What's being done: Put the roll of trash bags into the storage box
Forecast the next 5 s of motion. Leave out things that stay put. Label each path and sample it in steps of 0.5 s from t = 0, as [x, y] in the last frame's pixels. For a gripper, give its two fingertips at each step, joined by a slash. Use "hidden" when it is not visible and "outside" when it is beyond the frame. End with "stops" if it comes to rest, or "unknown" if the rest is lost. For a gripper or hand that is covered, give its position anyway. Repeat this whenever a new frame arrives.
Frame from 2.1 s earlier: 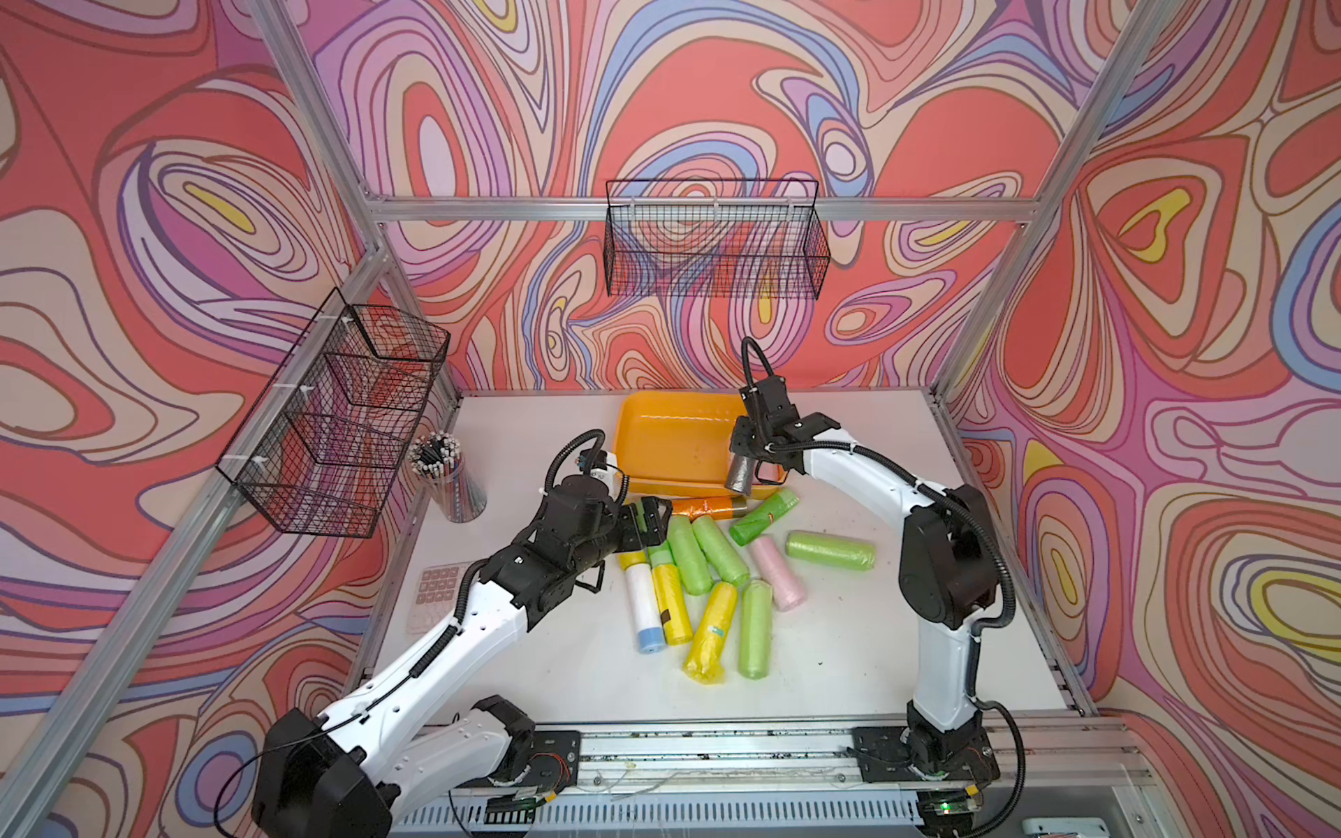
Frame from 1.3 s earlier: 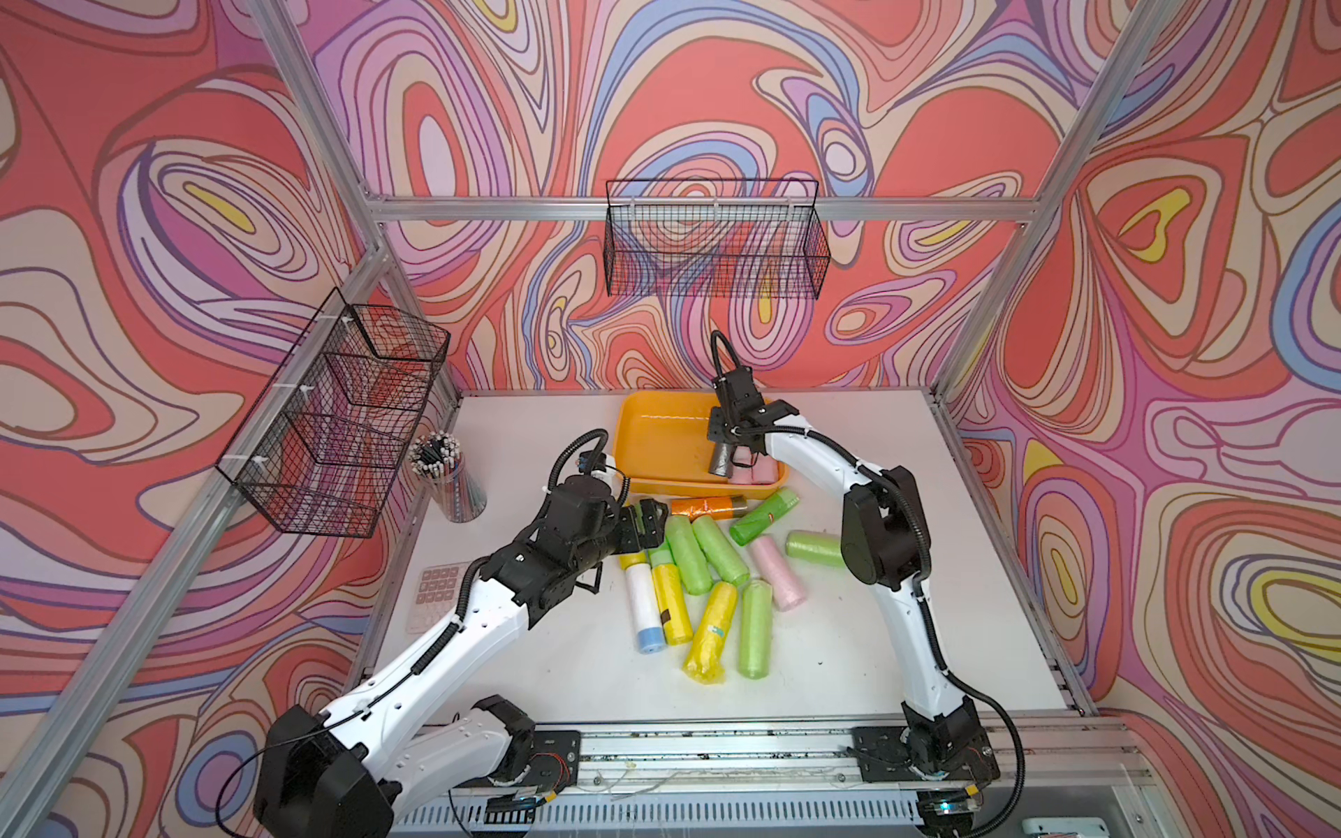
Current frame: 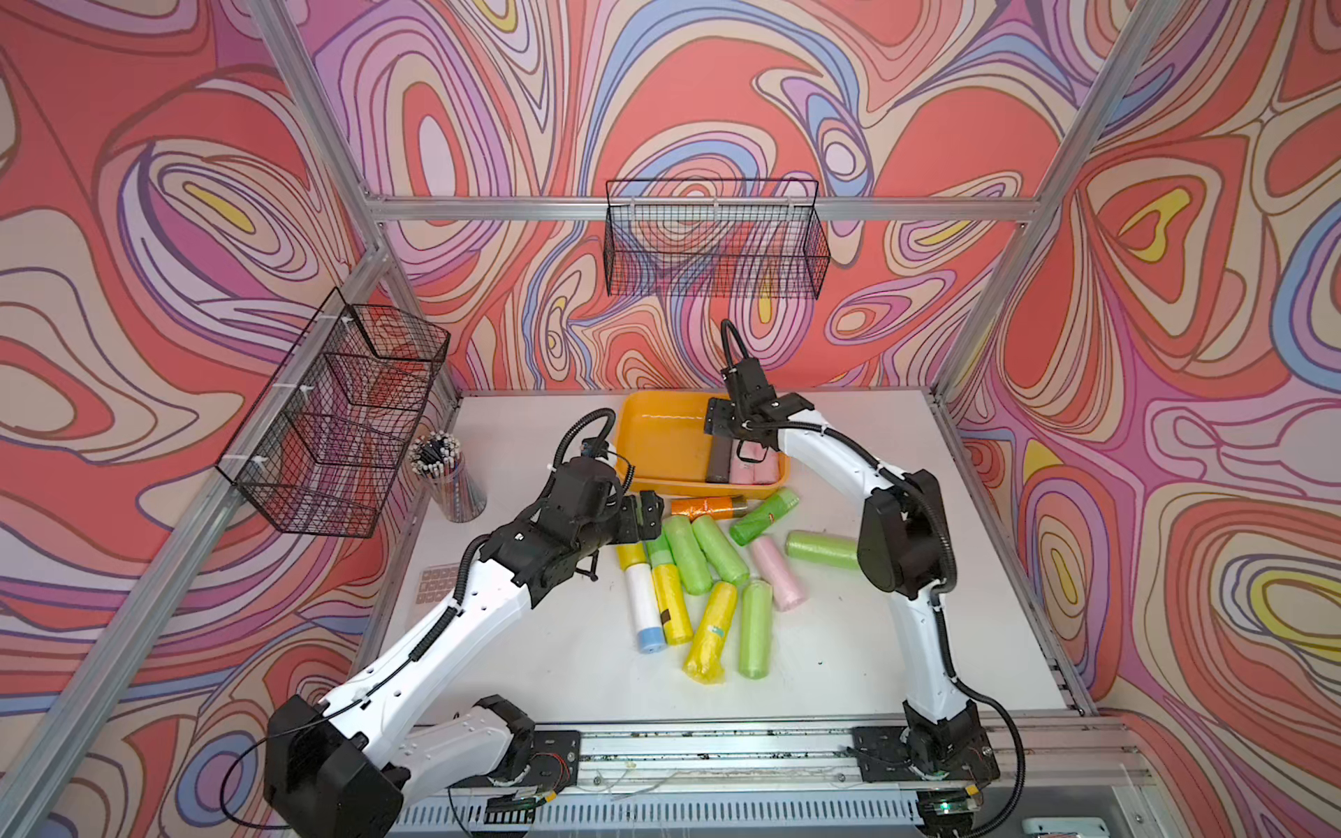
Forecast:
robot's left gripper: [608, 508]/[662, 504] [612, 543]/[664, 539] [624, 560]/[675, 555] [620, 577]/[672, 570] [619, 593]/[670, 585] [623, 593]/[674, 587] [620, 600]/[657, 595] [620, 604]/[649, 601] stops
robot's right gripper: [710, 418]/[746, 424] [754, 455]/[800, 466] [770, 514]/[813, 526] [769, 530]/[808, 541] [769, 543]/[806, 556] [767, 543]/[803, 556] [767, 545]/[803, 558] stops

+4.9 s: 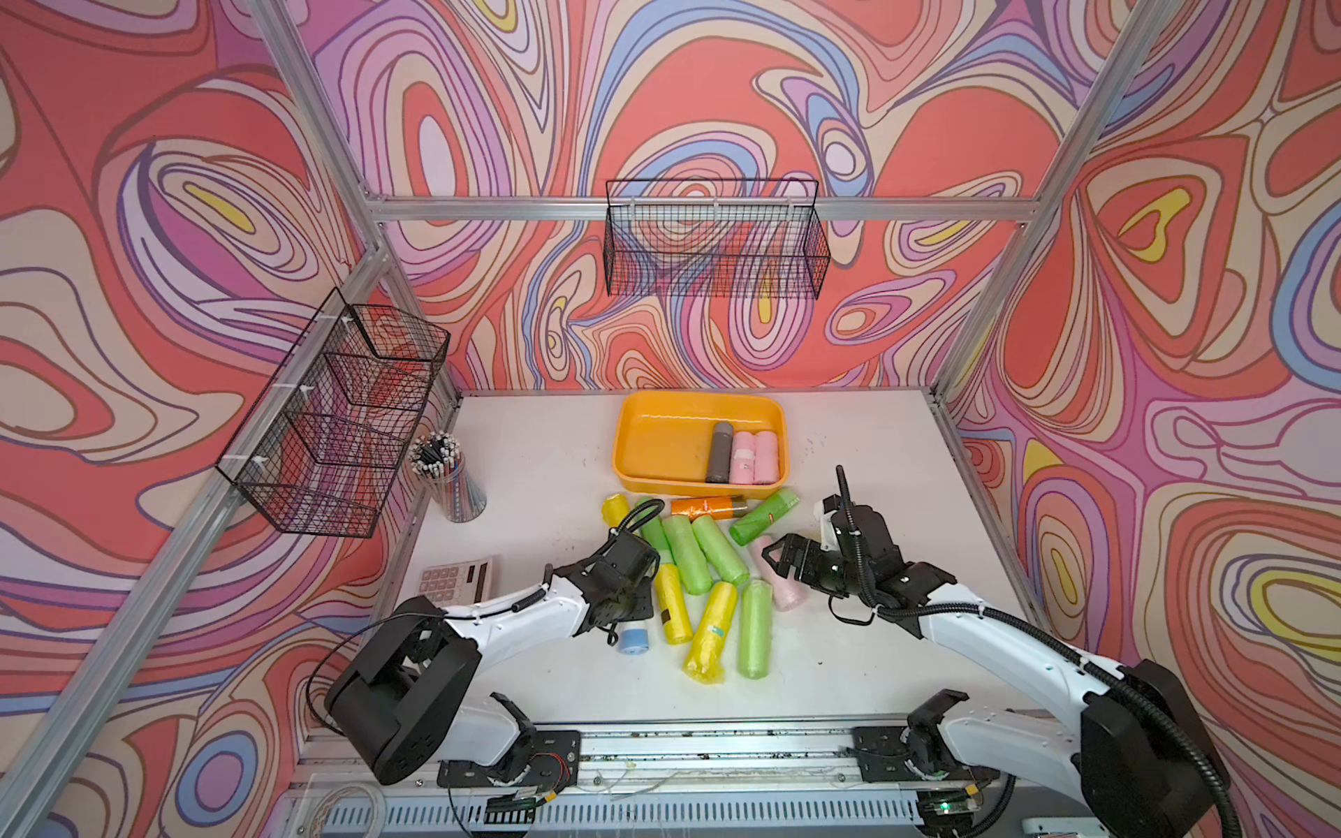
white roll with blue end: [633, 610] [629, 612] [631, 603] [633, 595] [635, 589] [637, 585] [646, 574] [658, 562] [674, 543] [694, 515] [705, 488]
robot's left gripper: [629, 601]/[644, 600] [626, 601]/[640, 600] [628, 593]/[642, 591] [630, 582]/[644, 581] [631, 577]/[644, 575] [633, 572]/[647, 570] [643, 563]/[657, 561] [655, 554]/[668, 552] [674, 537]/[688, 536] [695, 509]/[708, 509] [712, 485]/[725, 485]

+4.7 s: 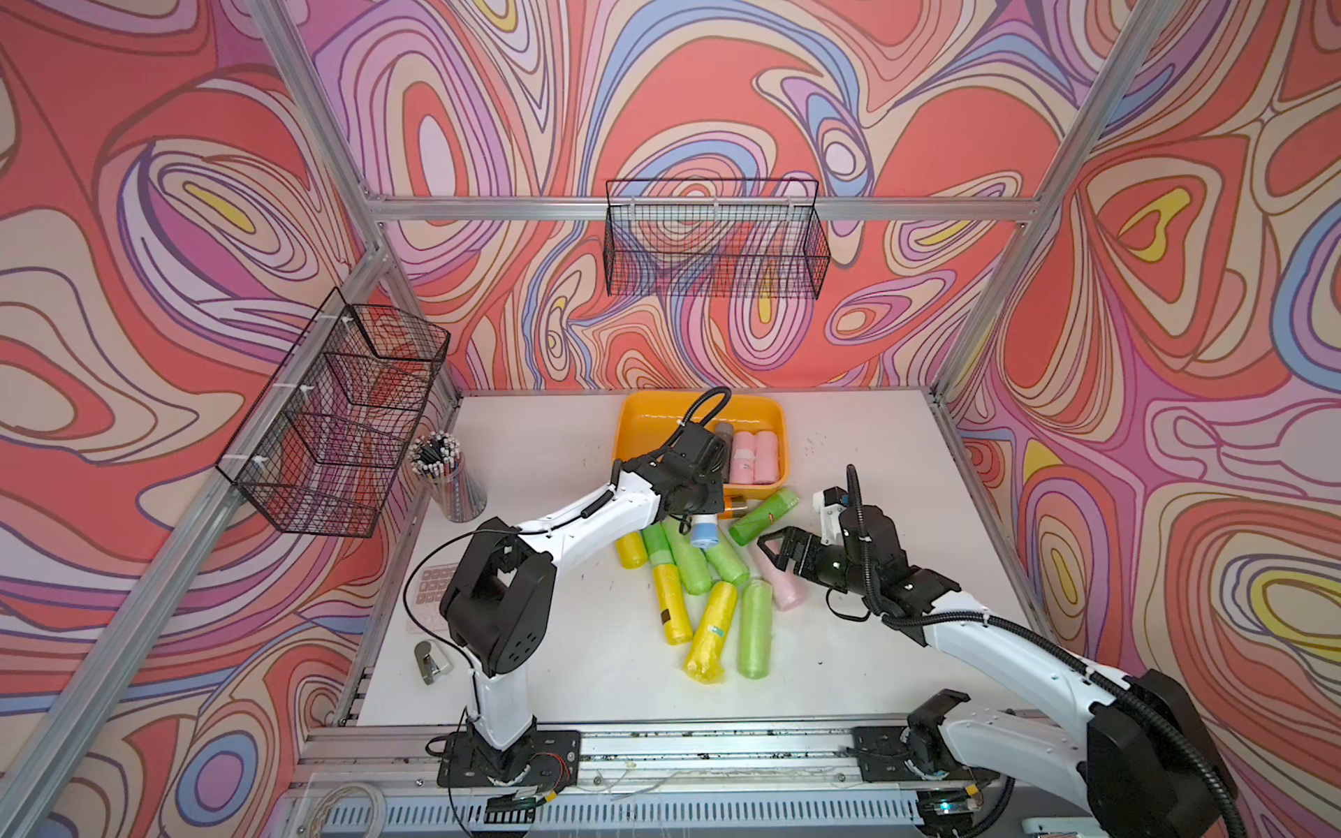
white roll with blue end: [702, 503] [707, 478] [710, 455] [708, 446] [704, 445] [699, 450] stops
robot's left gripper: [703, 497]/[717, 496] [713, 478]/[726, 478] [709, 440]/[722, 441] [711, 432]/[723, 434] [708, 414]/[719, 416] [703, 432]/[714, 435] [686, 442]/[721, 449] [660, 419]/[711, 423] [634, 481]/[684, 480] [640, 552]/[682, 551] [652, 568]/[689, 563]
robot's right gripper: [759, 541]/[792, 554] [761, 528]/[794, 542] [766, 524]/[799, 537] [768, 525]/[802, 539] [768, 528]/[802, 541] [767, 530]/[802, 543] [767, 535]/[803, 548] [780, 522]/[822, 534] [793, 533]/[836, 543] [789, 561]/[820, 576] [781, 577]/[808, 594]

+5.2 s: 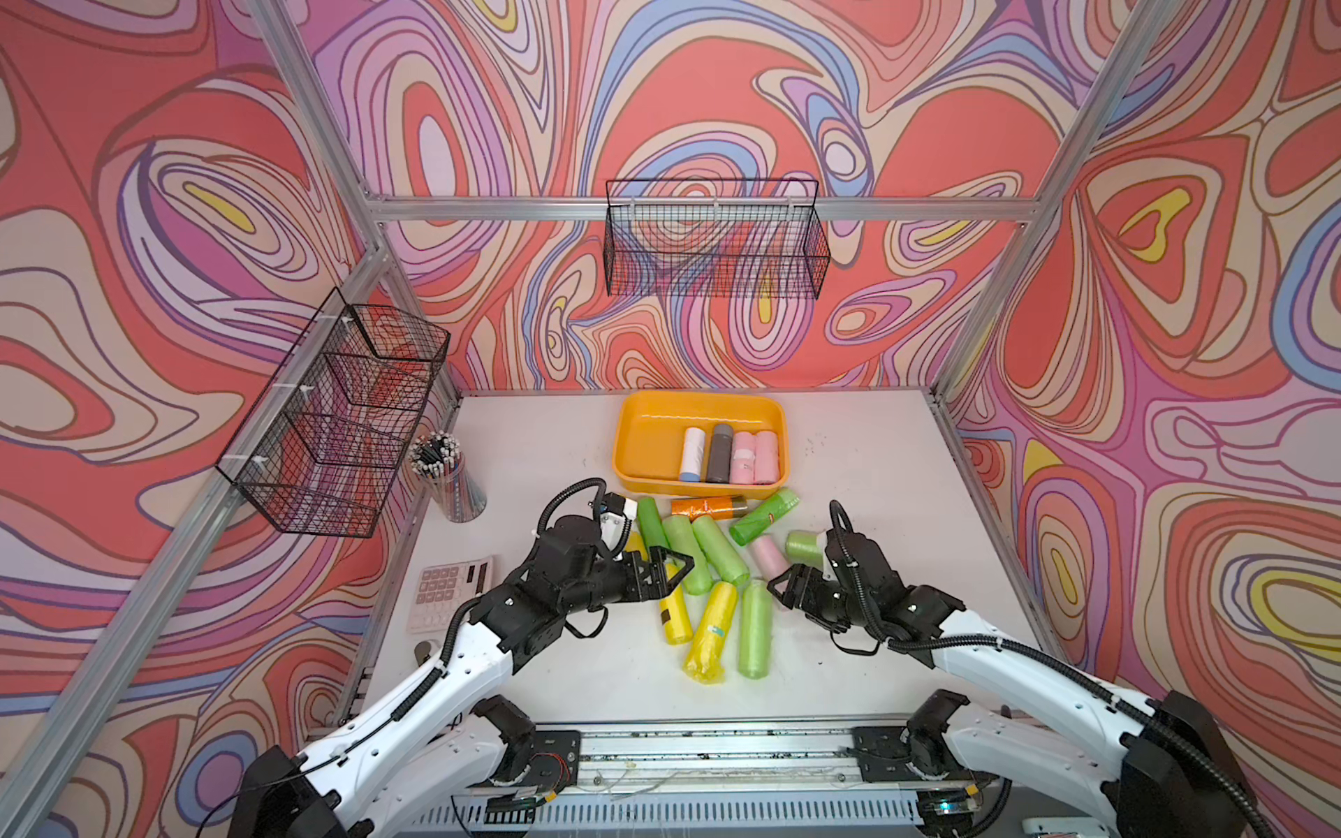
light green trash bag roll: [754, 628] [754, 628] [754, 628] [755, 628] [756, 628] [756, 628] [749, 610] [742, 591] [735, 572] [721, 533] [706, 495]
robot's left gripper: [654, 568]/[692, 563] [655, 569]/[694, 563] [654, 570]/[694, 564] [655, 571]/[694, 564] [653, 571]/[693, 564] [653, 570]/[692, 564] [653, 571]/[692, 564] [651, 573]/[691, 566] [625, 563]/[670, 562] [623, 558]/[669, 556] [613, 552]/[661, 550]
robot's right gripper: [769, 586]/[797, 602] [751, 594]/[777, 608] [753, 604]/[779, 619] [743, 617]/[770, 631] [742, 614]/[764, 626] [749, 616]/[763, 623] [746, 605]/[758, 613] [742, 595]/[754, 602] [728, 558]/[740, 564] [720, 529]/[732, 534] [698, 490]/[712, 493]

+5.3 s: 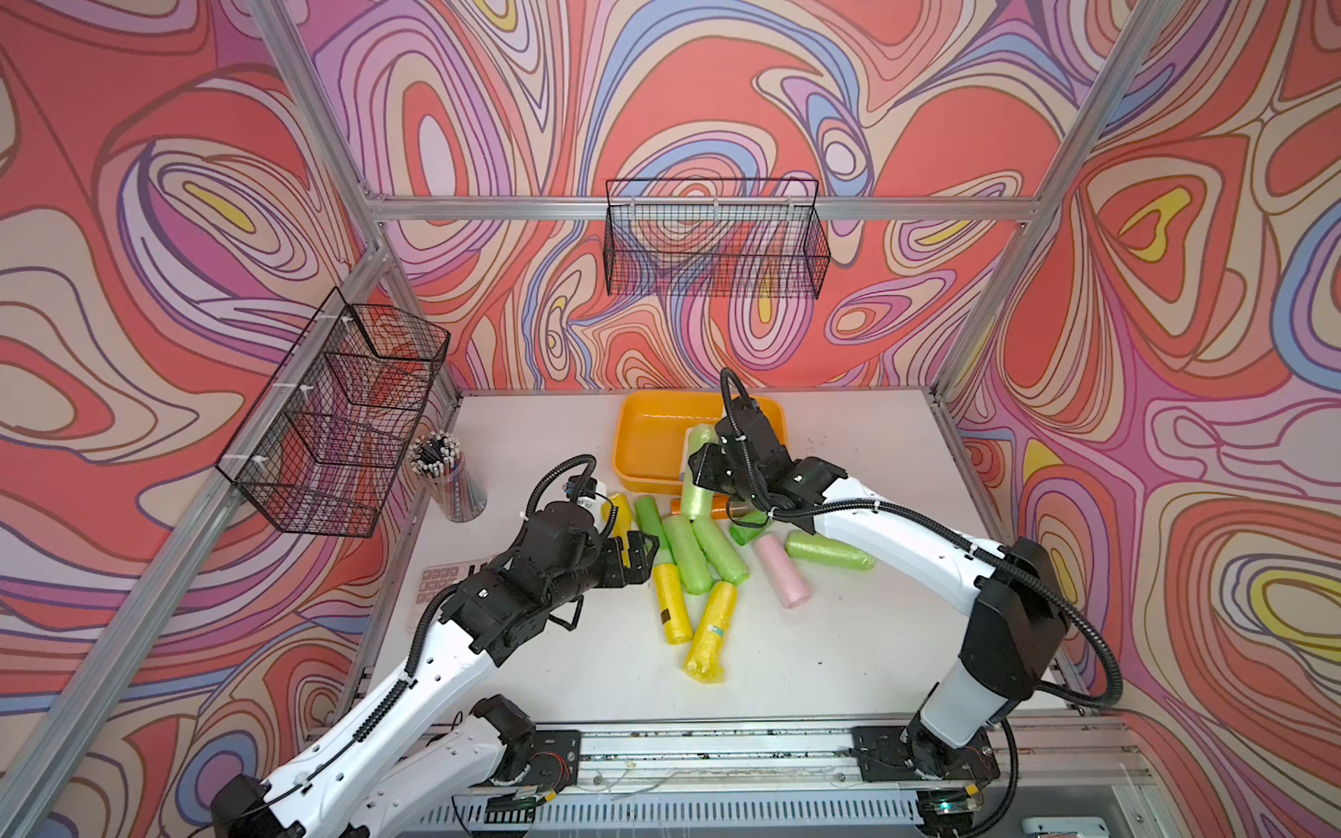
light green trash bag roll: [698, 471] [694, 455] [691, 443] [687, 445] stops
robot's left gripper: [607, 545]/[657, 542] [604, 539]/[654, 534] [610, 549]/[659, 544] [613, 546]/[662, 540] [613, 547]/[663, 541] [613, 550]/[663, 543] [606, 547]/[657, 540] [609, 545]/[661, 537] [659, 551]/[709, 548] [663, 568]/[712, 566] [671, 571]/[719, 571]
robot's right gripper: [691, 460]/[704, 464] [687, 437]/[699, 440] [677, 427]/[689, 430] [673, 432]/[683, 434] [676, 433]/[687, 436] [677, 435]/[693, 439] [675, 432]/[705, 439] [717, 423]/[763, 428] [764, 489]/[814, 490] [777, 535]/[826, 538] [777, 559]/[809, 562]

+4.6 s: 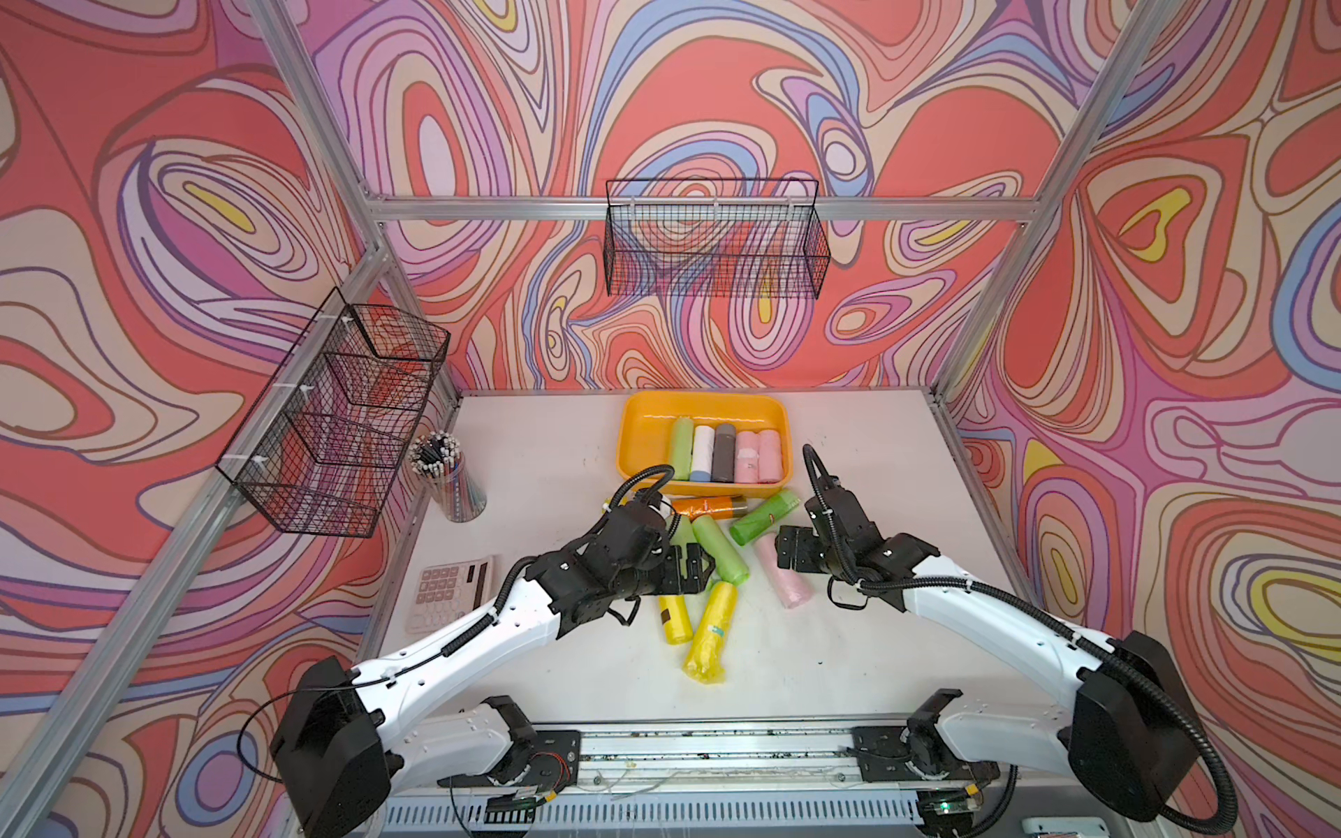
pink trash bag roll: [782, 570] [782, 570] [785, 570] [791, 570] [792, 568] [792, 568] [796, 568] [794, 553] [780, 515] [742, 479] [708, 449]
robot's left gripper: [665, 567]/[713, 564] [672, 572]/[721, 571] [673, 572]/[721, 572] [672, 571]/[721, 571] [671, 570]/[720, 570] [670, 570]/[720, 569] [664, 559]/[715, 558] [654, 547]/[706, 548] [632, 547]/[687, 550] [620, 551]/[675, 553] [614, 556]/[669, 555]
robot's right gripper: [777, 542]/[824, 545] [774, 559]/[806, 562] [774, 570]/[802, 574] [777, 574]/[805, 577] [774, 568]/[802, 572] [775, 568]/[798, 571] [782, 573]/[801, 576] [781, 559]/[799, 562] [765, 519]/[783, 522] [730, 481]/[746, 484] [690, 451]/[705, 455]

